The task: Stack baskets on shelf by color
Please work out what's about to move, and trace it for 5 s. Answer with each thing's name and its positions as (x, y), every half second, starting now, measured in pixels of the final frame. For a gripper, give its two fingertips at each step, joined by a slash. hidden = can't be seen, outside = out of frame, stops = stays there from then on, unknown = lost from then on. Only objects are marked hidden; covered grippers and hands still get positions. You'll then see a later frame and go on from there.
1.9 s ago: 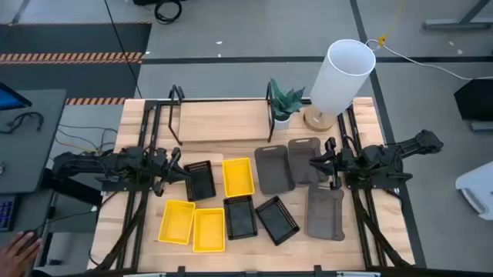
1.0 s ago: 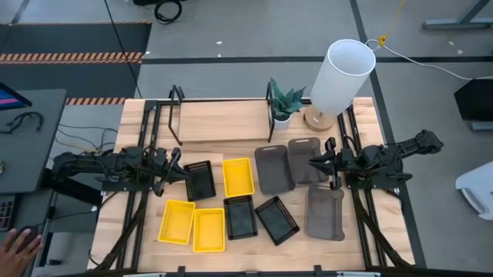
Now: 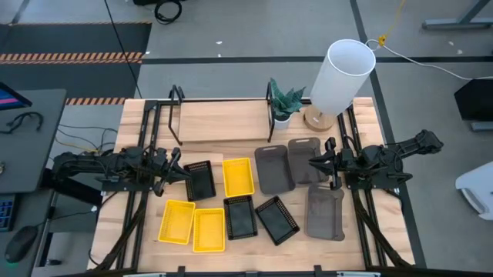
robot's right gripper: (309, 162)/(308, 160) (309, 162)/(308, 160) (310, 161)/(310, 158) (318, 156)/(317, 154) (308, 170)/(307, 168) (310, 188)/(310, 185) (322, 197)/(321, 193) (324, 224)/(323, 213) (323, 246)/(321, 233) (318, 241)/(317, 228) (314, 236)/(314, 223)

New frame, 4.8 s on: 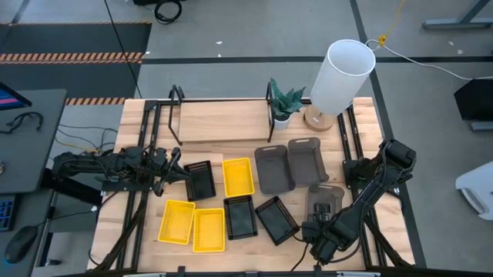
gray plastic basket: (325, 212) (325, 211) (325, 210) (325, 209) (327, 209) (329, 206) (328, 200) (321, 185) (313, 166) (310, 155) (309, 155)
robot's right gripper: (315, 237)/(315, 225) (315, 236)/(315, 224) (316, 236)/(316, 228) (318, 233)/(318, 232) (321, 236)/(321, 235) (326, 235)/(326, 235) (328, 228)/(328, 228) (321, 214)/(320, 214) (311, 192)/(311, 192) (311, 178)/(311, 178) (308, 181)/(308, 181)

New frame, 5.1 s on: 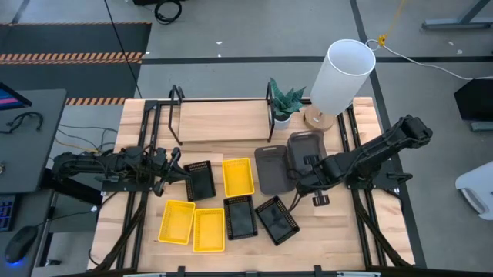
gray plastic basket: (308, 156) (308, 157) (305, 158) (305, 158) (307, 163) (310, 173) stops
gray plastic basket: (307, 158) (307, 158) (305, 158) (305, 158) (307, 164) (310, 174) stops
robot's right gripper: (308, 183)/(308, 183) (308, 183)/(308, 181) (308, 184)/(307, 177) (306, 186)/(304, 175) (313, 204)/(312, 192) (310, 206)/(308, 193) (286, 205)/(283, 193) (282, 197)/(280, 187) (283, 198)/(280, 188) (283, 195)/(281, 186) (283, 192)/(283, 189)

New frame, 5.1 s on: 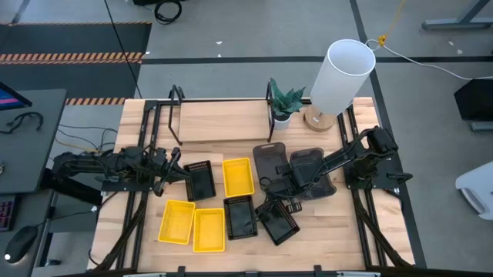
gray plastic basket: (273, 167) (271, 168) (273, 168) (270, 165) (277, 159) (292, 155) (307, 162) (316, 166) stops
robot's right gripper: (283, 192)/(283, 190) (284, 193)/(283, 193) (286, 193)/(286, 192) (284, 191)/(283, 191) (289, 187)/(288, 186) (307, 183)/(307, 182) (325, 185)/(324, 185) (335, 192)/(334, 192) (336, 193)/(336, 193) (334, 194)/(334, 194) (331, 194)/(331, 194)

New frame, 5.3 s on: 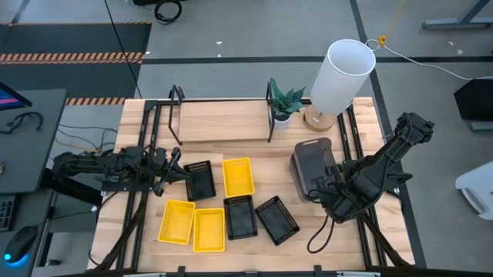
gray plastic basket: (317, 168) (316, 170) (315, 172) (313, 174) (313, 177) (313, 178) (313, 178) (313, 178) (313, 178) (312, 176) (312, 174)
robot's right gripper: (330, 193)/(330, 193) (330, 194)/(330, 193) (330, 195)/(330, 195) (328, 200)/(328, 199) (330, 206)/(329, 201) (326, 207)/(324, 201) (321, 212)/(318, 200) (316, 210)/(313, 199) (314, 210)/(313, 204) (313, 207)/(313, 206) (313, 204)/(313, 203)

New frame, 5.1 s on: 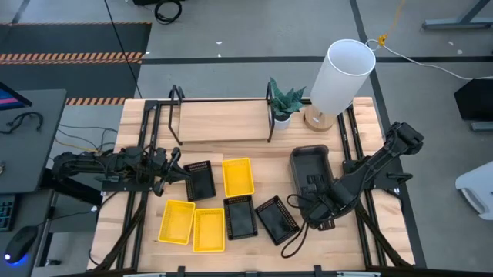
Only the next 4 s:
gray plastic basket: (312, 175) (287, 166) (259, 148) (244, 126) (246, 117) (247, 112) stops
gray plastic basket: (311, 175) (286, 167) (259, 149) (244, 127) (246, 117) (247, 112) stops
gray plastic basket: (312, 173) (288, 165) (259, 147) (244, 125) (246, 116) (247, 111) stops
robot's right gripper: (312, 203)/(312, 203) (294, 204)/(294, 204) (259, 177)/(259, 176) (249, 156)/(249, 156) (247, 138)/(247, 137) (249, 136)/(249, 136) (249, 135)/(248, 133) stops

